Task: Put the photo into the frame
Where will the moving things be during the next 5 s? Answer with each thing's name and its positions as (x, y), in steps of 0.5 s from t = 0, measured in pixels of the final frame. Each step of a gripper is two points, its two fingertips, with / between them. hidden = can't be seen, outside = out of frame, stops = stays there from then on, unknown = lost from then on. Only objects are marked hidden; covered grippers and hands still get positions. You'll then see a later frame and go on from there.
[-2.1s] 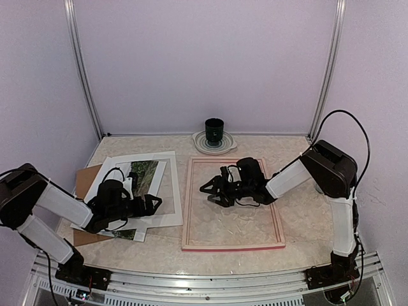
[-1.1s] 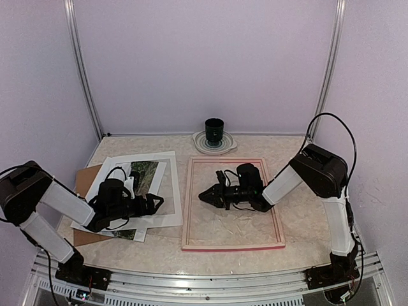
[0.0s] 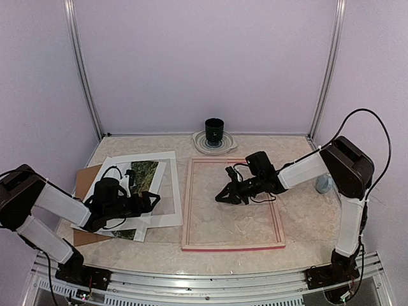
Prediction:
robot's right gripper: (217, 199)/(218, 199) (226, 199)/(226, 200) (230, 200)/(231, 200) (234, 201)/(235, 201) (239, 200)/(240, 201) (244, 200)/(245, 200) (249, 201)/(250, 201) (251, 199)/(252, 200) (254, 198)/(255, 198) stops

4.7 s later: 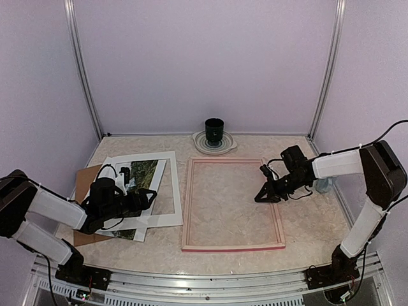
robot's right gripper: (256, 200)/(257, 200) (257, 199)/(258, 199) (258, 198)/(259, 199) (259, 199)/(260, 200) (257, 199)/(262, 200) (258, 196)/(265, 199) (263, 193)/(272, 195) (265, 193)/(276, 194) (272, 189)/(284, 189) (271, 178)/(284, 179) (266, 172)/(279, 172)

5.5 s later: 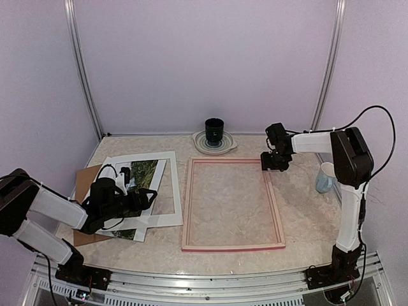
robot's right gripper: (264, 167)/(276, 167) (263, 164)/(275, 163) (263, 165)/(276, 164) (263, 166)/(275, 164) (263, 174)/(275, 171) (269, 181)/(282, 177) (268, 186)/(281, 182) (272, 199)/(286, 193) (275, 210)/(289, 204) (271, 216)/(287, 210) (270, 204)/(285, 202)

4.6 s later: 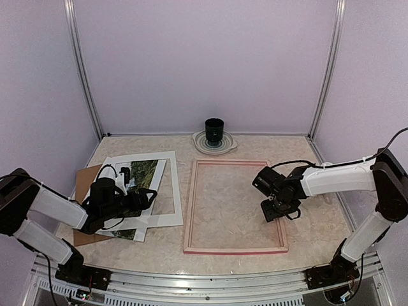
robot's left gripper: (139, 195)/(156, 193) (138, 196)/(155, 193) (138, 197)/(155, 194) (145, 194)/(165, 195) (143, 200)/(164, 204) (121, 201)/(141, 196) (121, 205)/(139, 199) (140, 201)/(161, 206) (156, 176)/(184, 190) (154, 193)/(169, 220) (147, 207)/(155, 231)
robot's right gripper: (268, 214)/(284, 208) (270, 202)/(285, 201) (266, 199)/(280, 199) (263, 189)/(276, 189) (262, 175)/(276, 175) (205, 173)/(220, 169) (170, 195)/(185, 190) (178, 204)/(195, 200) (201, 190)/(218, 185) (203, 195)/(219, 187) (203, 195)/(218, 187)

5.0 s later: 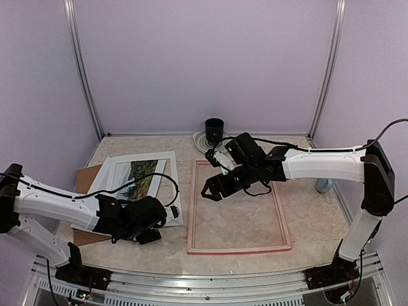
white mat board: (142, 191) (142, 191) (142, 191) (143, 190) (143, 189) (146, 187) (160, 189) (177, 194) (188, 200) (190, 202) (191, 203)
robot's left gripper: (147, 207)/(156, 231) (152, 213)/(158, 232) (157, 218)/(160, 228) (158, 222)/(160, 225) (159, 225)/(159, 225) (159, 216)/(159, 217) (172, 218)/(172, 219) (192, 232)/(192, 232) (211, 238)/(213, 241) (209, 231)/(221, 250) (172, 193)/(198, 213)
robot's right gripper: (202, 194)/(218, 187) (203, 195)/(219, 187) (206, 194)/(221, 187) (207, 195)/(222, 188) (208, 193)/(223, 187) (209, 187)/(223, 183) (211, 182)/(224, 184) (219, 179)/(235, 181) (234, 173)/(253, 174) (236, 178)/(255, 179) (226, 191)/(243, 195)

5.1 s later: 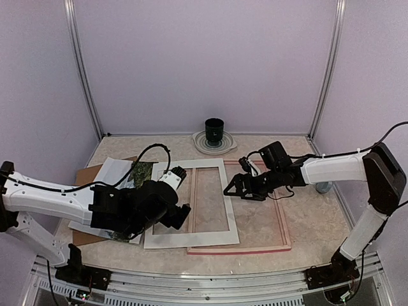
robot's left gripper: (162, 189)/(188, 206) (135, 177)/(160, 181) (134, 192)/(155, 190) (139, 195)/(158, 192) (143, 198)/(160, 195) (146, 200)/(163, 198) stops
robot's right gripper: (225, 192)/(242, 196) (219, 192)/(235, 198) (216, 187)/(233, 195) (218, 188)/(235, 196) (216, 187)/(233, 195) (214, 187)/(230, 196) (212, 186)/(227, 196) (214, 187)/(228, 198) (215, 189)/(228, 202) (216, 188)/(225, 201) (219, 193)/(223, 198)

